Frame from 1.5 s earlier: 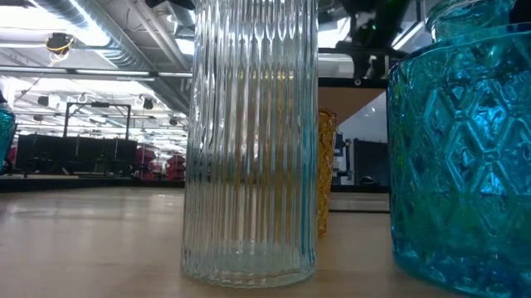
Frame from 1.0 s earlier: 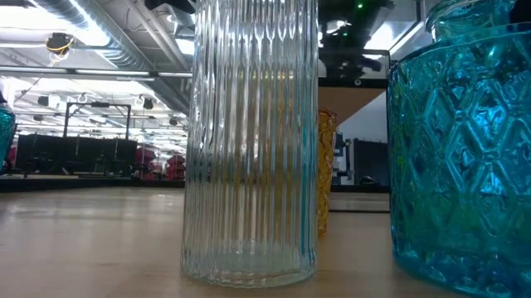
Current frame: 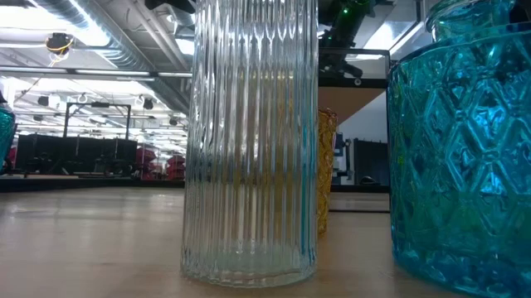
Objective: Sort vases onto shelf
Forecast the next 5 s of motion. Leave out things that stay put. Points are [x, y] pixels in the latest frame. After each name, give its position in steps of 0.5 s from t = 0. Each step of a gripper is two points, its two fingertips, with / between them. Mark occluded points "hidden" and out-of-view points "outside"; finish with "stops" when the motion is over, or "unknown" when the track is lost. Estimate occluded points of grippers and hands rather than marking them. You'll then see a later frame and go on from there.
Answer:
robot's right gripper: [314, 92]/[322, 94] [311, 98]/[319, 100] [310, 98]/[320, 100] [305, 88]/[315, 90] [307, 88]/[317, 91] [304, 97]/[314, 99] stops

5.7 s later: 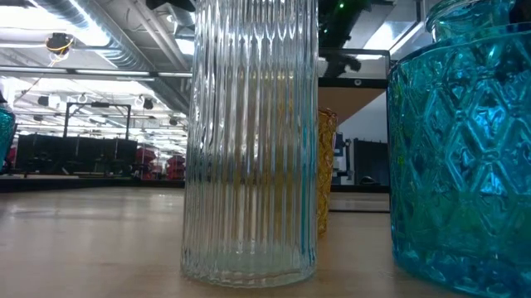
robot's left gripper: [195, 9]/outside [115, 9]/outside [2, 24]/outside outside outside [145, 8]/[145, 6] [232, 41]/[233, 40] [241, 53]/[242, 51] [249, 53]/[251, 49] [221, 35]/[222, 35] [228, 67]/[228, 67]
robot's right gripper: [308, 79]/[324, 83] [326, 21]/[340, 28] [333, 14]/[346, 20] [345, 22]/[357, 25] [350, 25]/[362, 28] stops

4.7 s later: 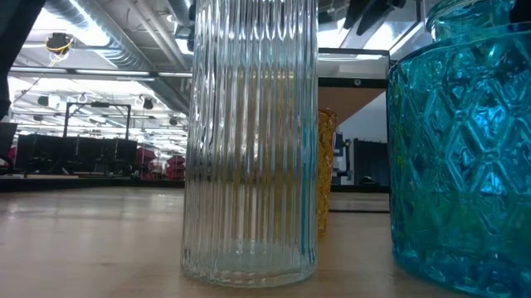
teal patterned glass vase: hidden hidden hidden hidden hidden hidden hidden [369, 48] [314, 51] [299, 51] [284, 50]
robot's left gripper: [212, 63]/[212, 63] [222, 71]/[222, 71] [180, 15]/[180, 15] [164, 32]/[164, 32] [165, 32]/[165, 32] stops
robot's right gripper: [351, 23]/[363, 27] [352, 23]/[363, 28] outside/[427, 3] outside outside outside [472, 12]/[472, 13] [360, 6]/[360, 6] [322, 37]/[322, 37] [308, 42]/[308, 42] [302, 42]/[305, 49]

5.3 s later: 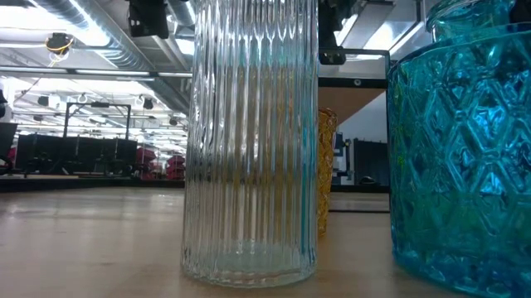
clear diamond-patterned glass vase: hidden hidden hidden hidden hidden hidden hidden hidden hidden [361, 46] [346, 39]
robot's right gripper: [300, 41]/[305, 52] [301, 24]/[307, 37] outside outside outside outside outside outside outside [367, 5]/[362, 11] outside

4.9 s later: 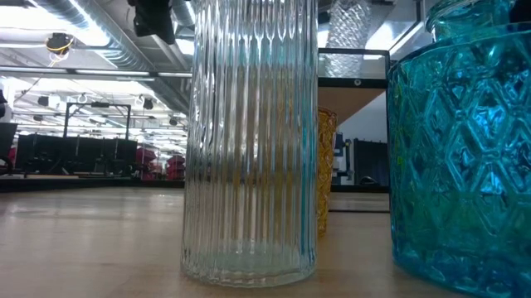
robot's right gripper: outside outside/[338, 3] outside/[328, 5] outside [370, 4]/[366, 18] [368, 30]/[365, 41] [395, 22]/[395, 36] outside outside outside outside

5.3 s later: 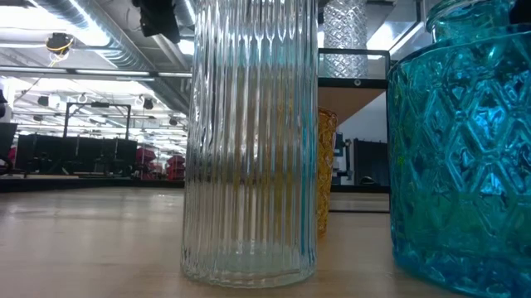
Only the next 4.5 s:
robot's left gripper: [178, 40]/[178, 40] [178, 41]/[178, 41] [178, 41]/[178, 41] [178, 41]/[178, 40] [182, 39]/[182, 39] [194, 17]/[194, 17] outside outside outside outside

